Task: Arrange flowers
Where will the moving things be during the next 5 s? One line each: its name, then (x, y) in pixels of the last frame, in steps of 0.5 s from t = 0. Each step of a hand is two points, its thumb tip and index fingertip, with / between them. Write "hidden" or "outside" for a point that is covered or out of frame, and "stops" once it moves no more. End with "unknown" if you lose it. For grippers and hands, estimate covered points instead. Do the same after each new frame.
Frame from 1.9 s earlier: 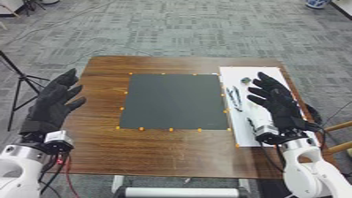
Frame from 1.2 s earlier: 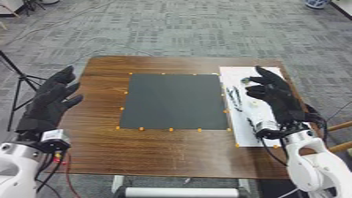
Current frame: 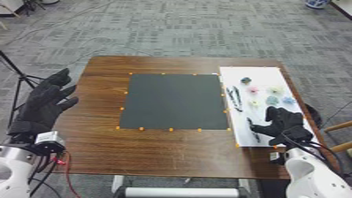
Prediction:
single green stem: (254, 130) (254, 130) (254, 130) (257, 130) (257, 131) (257, 132) (250, 127) (239, 118) (227, 109) (184, 93) (156, 103)
left hand: (56, 87)/(68, 69) (56, 87)/(68, 69) (56, 87)/(67, 70) (53, 86)/(64, 69) (52, 86)/(63, 69) (52, 86)/(64, 69) (51, 86)/(64, 69) (50, 86)/(62, 69) (48, 85)/(61, 69) (41, 81)/(54, 64) (57, 68)/(71, 54)
right hand: (251, 128)/(267, 119) (246, 136)/(261, 127) (248, 132)/(256, 125) (252, 132)/(256, 125) (251, 131)/(256, 124) (251, 132)/(261, 124) (245, 126)/(255, 119) (234, 116)/(242, 109) (224, 106)/(229, 99) (180, 90)/(184, 82) (149, 100)/(154, 93)

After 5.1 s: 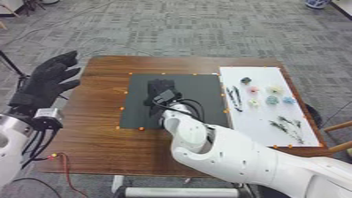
single green stem: (151, 106) (152, 114) (145, 117) (142, 119) (139, 121) (139, 122) (139, 122) (139, 121) (139, 121) (140, 120) (142, 119)
left hand: (62, 65)/(76, 52) (80, 47)/(97, 33) (95, 50)/(112, 35) (87, 52)/(104, 35) (79, 53)/(96, 36) (75, 54)/(93, 37) (75, 54)/(92, 37) (76, 55)/(93, 37) (75, 55)/(92, 38) stops
right hand: (144, 103)/(150, 96) (146, 113)/(152, 106) (140, 113)/(145, 106) (137, 111)/(134, 102) (135, 109)/(124, 99) (144, 131)/(127, 123) (146, 148)/(126, 143) (143, 145)/(126, 140) (146, 145)/(129, 140) (150, 145)/(132, 139) (152, 142)/(135, 137)

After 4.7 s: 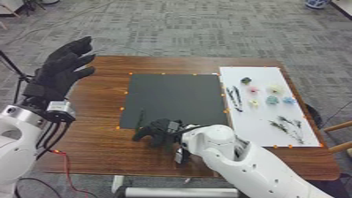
single green stem: (140, 120) (143, 118) (146, 117) (149, 115) (149, 115) (149, 114) (149, 114) (147, 116) (144, 118) (141, 121) (141, 121)
right hand: (151, 145)/(134, 139) (152, 141)/(135, 136) (153, 137)/(137, 133) (155, 134)/(139, 130) (159, 137)/(144, 129) (168, 133)/(153, 123) (172, 119)/(164, 113) (163, 119)/(155, 117) (161, 121)/(152, 119) (164, 124)/(156, 119) (159, 131)/(149, 126)

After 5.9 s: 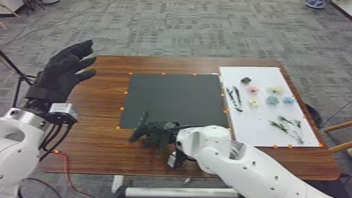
left hand: (74, 57)/(92, 41) (76, 56)/(93, 40) (76, 56)/(93, 40) (76, 56)/(93, 40) (75, 57)/(92, 41) (71, 60)/(88, 44) (67, 63)/(84, 47) (64, 65)/(81, 51) (62, 67)/(79, 52) (60, 67)/(76, 52) (57, 68)/(74, 53)
right hand: (145, 145)/(130, 141) (142, 141)/(128, 138) (143, 139)/(130, 135) (144, 137)/(131, 133) (161, 130)/(152, 124) (205, 116)/(203, 107) (248, 102)/(253, 90) (278, 97)/(289, 84) (285, 112)/(298, 98) (289, 129)/(304, 113) (290, 132)/(300, 122)

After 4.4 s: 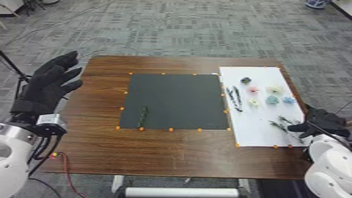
branched green sprig: (288, 128) (288, 128) (284, 126) (251, 110) (204, 100) (179, 108) (160, 115) stops
left hand: (61, 67)/(76, 52) (58, 67)/(74, 53) (50, 69)/(67, 54) (39, 72)/(56, 56) (44, 70)/(61, 54) (49, 67)/(66, 52) (53, 65)/(70, 50) (54, 68)/(71, 53) (55, 69)/(71, 54) (56, 70)/(72, 55) (57, 71)/(74, 56)
right hand: (288, 128)/(304, 111) (290, 132)/(301, 120) (288, 130)/(294, 124) (257, 115)/(263, 108) (210, 104)/(216, 98) (184, 110)/(189, 104) (163, 115)/(168, 108) (161, 115)/(168, 106) (173, 102)/(167, 94) (165, 115)/(154, 112) (156, 124)/(145, 126)

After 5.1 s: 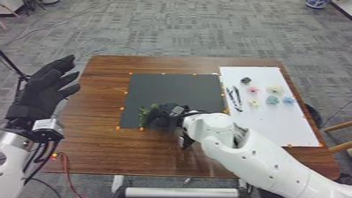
branched green sprig: (159, 115) (164, 113) (169, 113) (170, 113) stops
right hand: (156, 124)/(145, 125) (159, 117)/(152, 115) (161, 114)/(156, 111) (161, 121)/(152, 120) (161, 128)/(149, 129) (169, 126)/(160, 127) (176, 125)/(168, 125) (168, 113)/(151, 111) (191, 103)/(185, 98) (189, 114)/(181, 110) (186, 120)/(179, 121)

